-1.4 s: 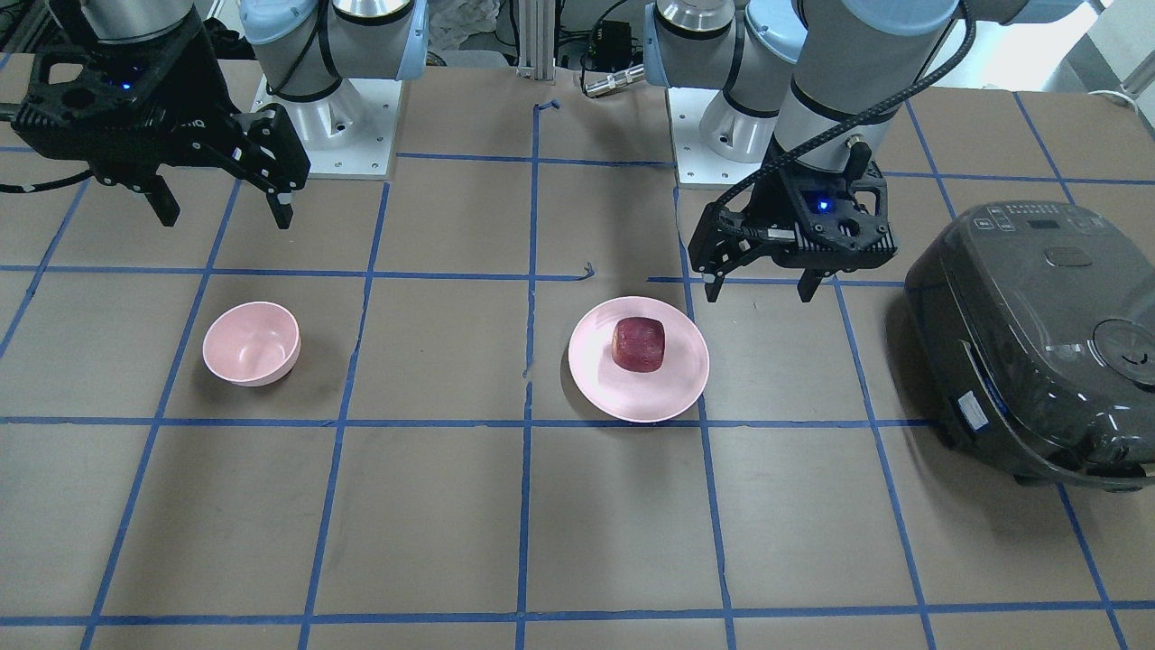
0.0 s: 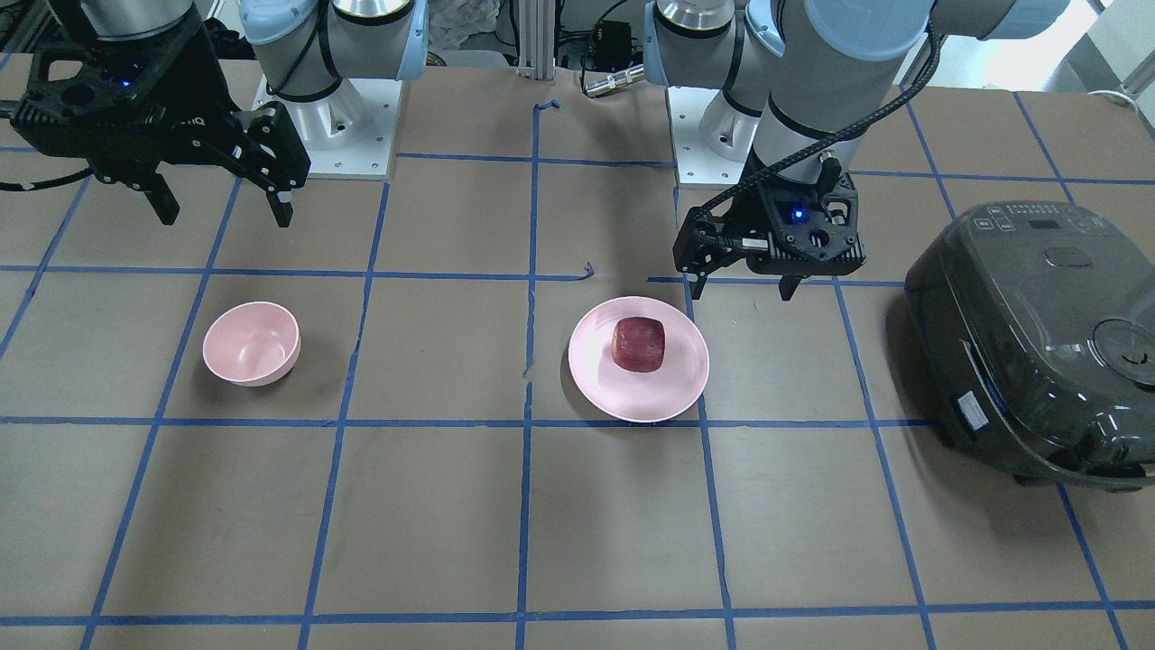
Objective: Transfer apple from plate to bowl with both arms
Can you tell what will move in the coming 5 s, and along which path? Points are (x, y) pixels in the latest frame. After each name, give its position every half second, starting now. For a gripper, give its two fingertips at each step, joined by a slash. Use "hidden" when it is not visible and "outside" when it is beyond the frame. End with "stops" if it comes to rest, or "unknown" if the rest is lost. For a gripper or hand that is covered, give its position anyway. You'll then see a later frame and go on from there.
small pink bowl: (251, 343) (251, 343) (251, 343) (251, 343) (251, 343) (250, 342) (250, 341) (249, 340) (306, 341) (375, 342) (407, 343)
robot's left gripper: (781, 294)/(699, 294) (753, 301)/(673, 298) (753, 307)/(672, 303) (772, 282)/(690, 280) (777, 263)/(694, 263) (721, 295)/(648, 294) (687, 332)/(623, 329) (675, 347)/(614, 344) (660, 350)/(610, 347) (660, 353)/(614, 349) (634, 363)/(583, 359)
robot's right gripper: (283, 220)/(178, 218) (283, 221)/(179, 220) (272, 229)/(169, 226) (209, 265)/(118, 259) (196, 302)/(118, 300) (226, 334)/(160, 332) (235, 342)/(197, 340) (218, 343)/(214, 343) (257, 360)/(253, 360) (376, 345)/(373, 345) (399, 349)/(379, 352)

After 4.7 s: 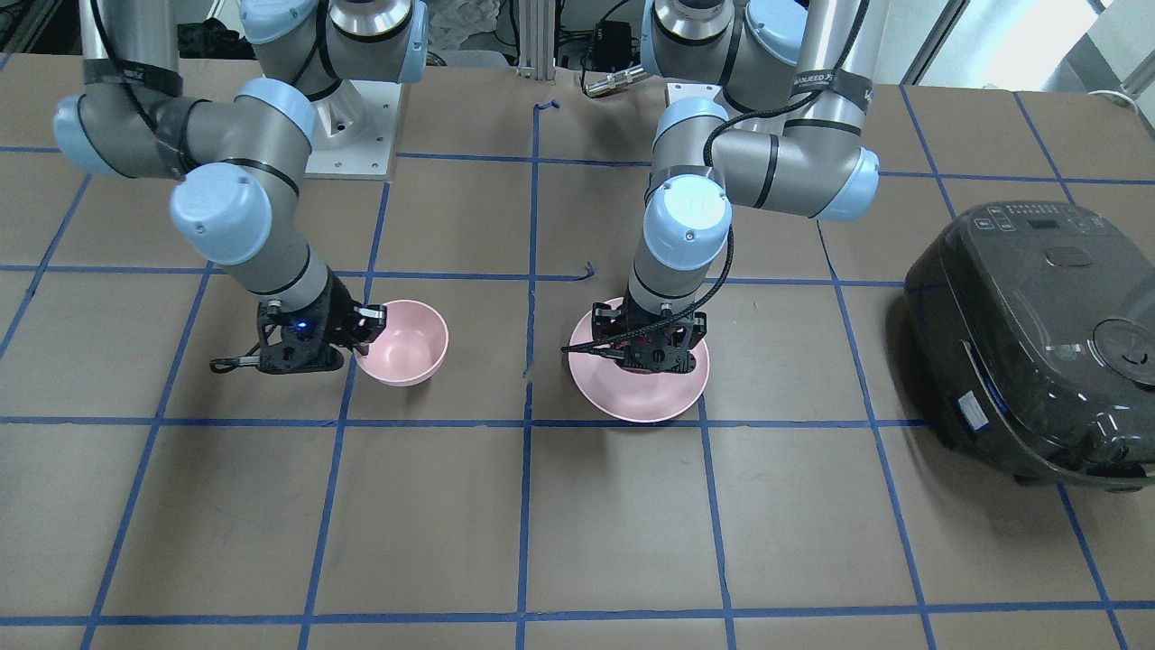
dark red apple: hidden hidden (489, 343) (473, 345) (441, 347) (429, 348) stops
small pink bowl: (401, 343) (411, 342) (421, 342) (426, 341) stops
robot's left gripper: (659, 356)/(611, 352) (605, 360)/(554, 356) (540, 344)/(489, 342) (472, 336)/(423, 340) (447, 334)/(399, 341) (459, 343)/(402, 352) (481, 346)/(412, 351) (579, 320)/(505, 318) (748, 286)/(666, 280) (810, 251)/(723, 248) (822, 245)/(733, 243)
robot's right gripper: (392, 342)/(388, 343) (393, 357)/(352, 360) (322, 304)/(245, 303) (281, 224)/(190, 216) (280, 239)/(187, 226) (281, 239)/(187, 226) (282, 231)/(188, 219) stops

